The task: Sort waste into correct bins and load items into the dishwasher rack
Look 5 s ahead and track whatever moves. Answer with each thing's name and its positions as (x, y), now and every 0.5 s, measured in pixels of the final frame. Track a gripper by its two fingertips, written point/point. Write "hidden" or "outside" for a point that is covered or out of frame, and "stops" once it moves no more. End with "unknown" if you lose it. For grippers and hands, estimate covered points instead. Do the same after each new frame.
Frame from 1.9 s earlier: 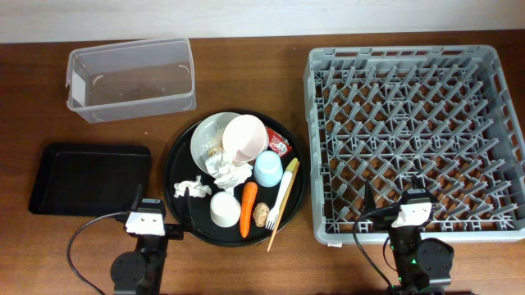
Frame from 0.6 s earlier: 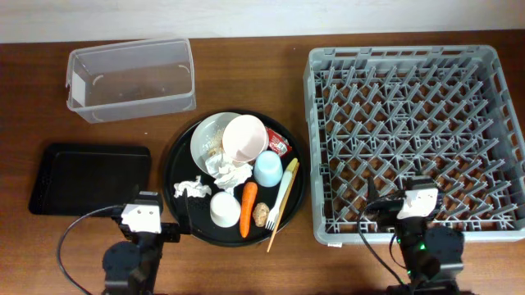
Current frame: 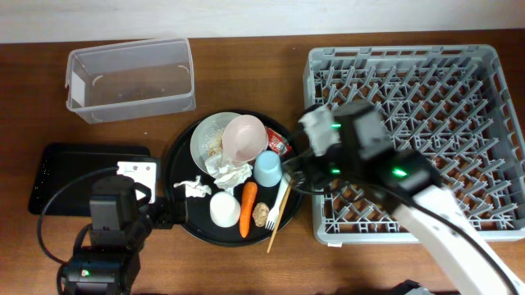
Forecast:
light blue cup: (267, 169) (267, 170) (267, 170) (353, 162) (496, 149) (500, 164) (493, 165) (493, 165) (493, 165) (493, 165) hidden
white cup: (225, 209) (225, 209) (225, 209) (225, 209) (225, 209) (225, 209) (225, 209) (225, 209) (275, 161) (398, 150) (456, 165)
robot's left gripper: (137, 187)/(182, 188) (137, 190)/(183, 190) (137, 191)/(183, 191) (137, 192)/(183, 192) (137, 192)/(183, 192) (137, 192)/(183, 193) (133, 195)/(179, 191) (76, 221)/(117, 194) stops
robot's right gripper: (284, 167)/(317, 143) (258, 172)/(291, 155) (256, 169)/(285, 155) (270, 148)/(291, 139) (500, 127)/(521, 143) (503, 143)/outside (335, 138)/(372, 129) (209, 222)/(236, 196) (217, 194)/(235, 179) (462, 122)/(485, 135) (452, 137)/(486, 160)

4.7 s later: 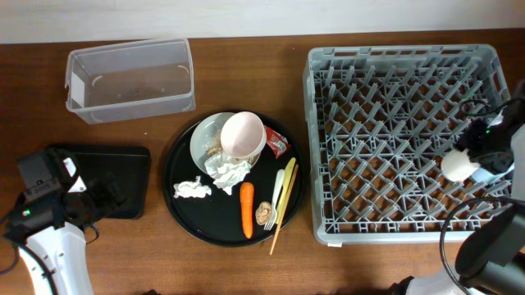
small crumpled tissue: (192, 188) hidden hidden (192, 184) hidden hidden (171, 90) stops
large crumpled tissue: (228, 172) (228, 172) (228, 172) (228, 172) (228, 172) (228, 172) (227, 173) hidden hidden hidden (152, 93)
robot's left gripper: (78, 221)/(118, 193) (114, 188)/(153, 170) (180, 189)/(199, 190) (175, 179)/(205, 181) (163, 129)/(163, 129) (145, 88)/(183, 85) (220, 184)/(240, 191) (147, 75)/(147, 75) (136, 107)/(177, 104) (115, 198)/(156, 181) (115, 197)/(156, 181)
robot's right gripper: (459, 147)/(479, 161) (396, 135)/(435, 146) (371, 137)/(410, 142) (371, 137)/(410, 142) (371, 137)/(409, 142) (370, 140)/(409, 145) (370, 141)/(409, 146) (370, 142)/(409, 147) (349, 133)/(390, 131) (245, 114)/(275, 103) (263, 127)/(265, 126)

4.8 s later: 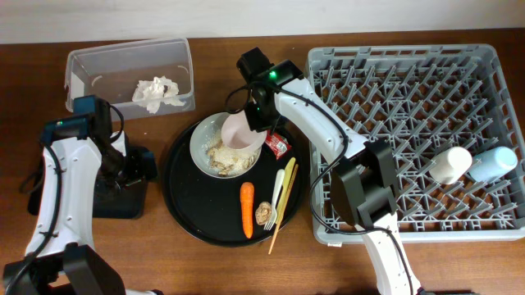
pink bowl: (244, 132) hidden hidden hidden (474, 67) (470, 67) (451, 76) (434, 83) hidden (431, 82) (431, 82)
orange carrot: (247, 210) (247, 210) (247, 210) (247, 210) (247, 210) (247, 210) (247, 210) (247, 210) (247, 210) (244, 211) (237, 213)
robot's left gripper: (115, 197)/(156, 181) (115, 197)/(156, 180) (115, 195)/(156, 178) (116, 197)/(157, 180) (116, 197)/(157, 179) (117, 196)/(157, 178) (117, 194)/(157, 176) (117, 193)/(157, 175) (130, 189)/(169, 173) (230, 202)/(269, 199) (225, 204)/(253, 198)
robot's right gripper: (259, 126)/(268, 124) (289, 80)/(289, 80) (514, 49)/(514, 50) (486, 75)/(486, 75) (497, 58)/(497, 58) (473, 57)/(473, 57) (463, 68)/(475, 64) (423, 78)/(465, 70) (334, 163)/(374, 162) (340, 160)/(381, 164) (344, 162)/(387, 166)

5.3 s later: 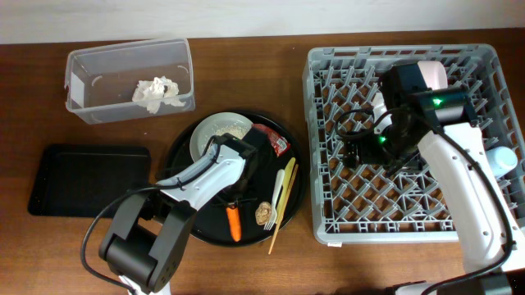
orange carrot: (233, 214) (120, 192) (97, 191) stops
brown food lump: (263, 213) (263, 214) (262, 214) (262, 214) (260, 213) (257, 212) (247, 212) hidden hidden (95, 169) (95, 169)
robot's left gripper: (226, 205)/(237, 203) (108, 181)/(118, 173) (64, 203)/(85, 175) (239, 184)/(276, 189) (250, 209)/(274, 216) (248, 200)/(272, 206) (245, 214)/(256, 218) (81, 174)/(92, 167) (219, 142)/(248, 151) (277, 155)/(302, 144) (280, 133)/(280, 133)

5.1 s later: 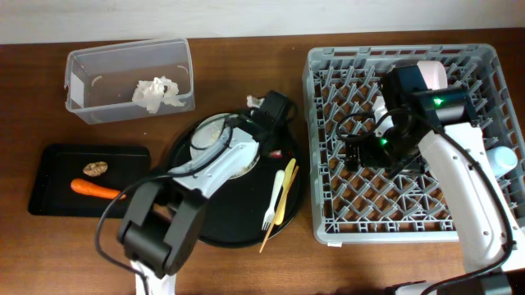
red wrapper: (272, 143) (131, 95) (124, 101) stops
grey plate: (226, 145) (226, 145) (226, 145) (226, 146) (226, 147) (221, 148) (185, 155) (130, 171) (125, 170) (123, 159) (112, 152)
rice and food scraps: (231, 150) (231, 150) (231, 150) (231, 150) (231, 151) (225, 151) (190, 159) (136, 178) (117, 184) stops
robot's left gripper: (277, 137)/(277, 137) (119, 83)/(121, 81) (242, 140)/(275, 149) (245, 160)/(264, 167) (257, 166)/(265, 170) (258, 162)/(258, 162) (224, 156)/(224, 156) (168, 166)/(168, 166) (152, 156)/(152, 156) (135, 141)/(135, 141) (114, 138)/(114, 138)

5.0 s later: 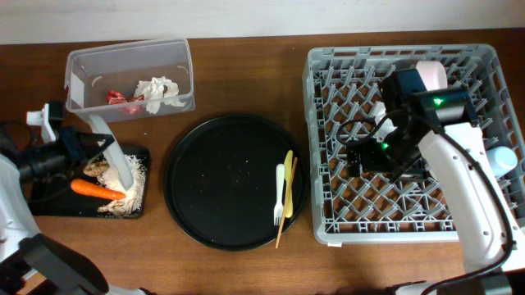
grey plate: (112, 152) (155, 160) (209, 172) (214, 178) (242, 169) (313, 136) (384, 103) (393, 98) (372, 101) stops
robot's left gripper: (114, 138)/(114, 138) (198, 147)/(198, 147) (222, 176)/(246, 182) (79, 179)/(124, 155) stops
robot's right gripper: (348, 174)/(392, 178) (347, 171)/(391, 175) (345, 157)/(388, 157) (235, 169)/(260, 160) (314, 90)/(315, 90) (444, 76)/(444, 76) (369, 102)/(384, 102) (425, 107)/(425, 107) (366, 105)/(372, 103) (287, 188)/(303, 188) (289, 191)/(300, 191)

